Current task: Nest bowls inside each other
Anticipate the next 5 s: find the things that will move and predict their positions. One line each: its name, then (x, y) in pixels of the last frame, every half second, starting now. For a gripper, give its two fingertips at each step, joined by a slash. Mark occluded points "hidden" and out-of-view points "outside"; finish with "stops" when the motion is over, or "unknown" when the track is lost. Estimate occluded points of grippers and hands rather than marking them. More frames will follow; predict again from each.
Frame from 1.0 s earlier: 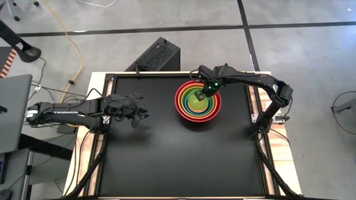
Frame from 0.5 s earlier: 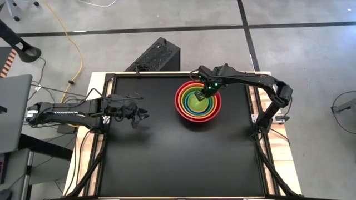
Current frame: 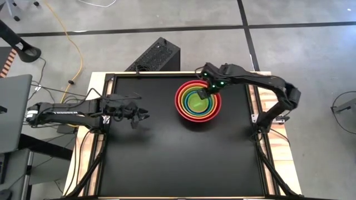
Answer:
robot's left gripper: (149, 112)/(150, 116) (143, 103)/(142, 108) (135, 105)/(134, 110) (136, 104)/(137, 108) (136, 102)/(137, 105) (136, 104)/(138, 106) (134, 108)/(136, 111) stops
robot's right gripper: (203, 96)/(208, 94) (195, 117)/(198, 114) (178, 131)/(178, 131) (194, 125)/(194, 125) (211, 124)/(211, 124) (218, 127)/(218, 126) stops

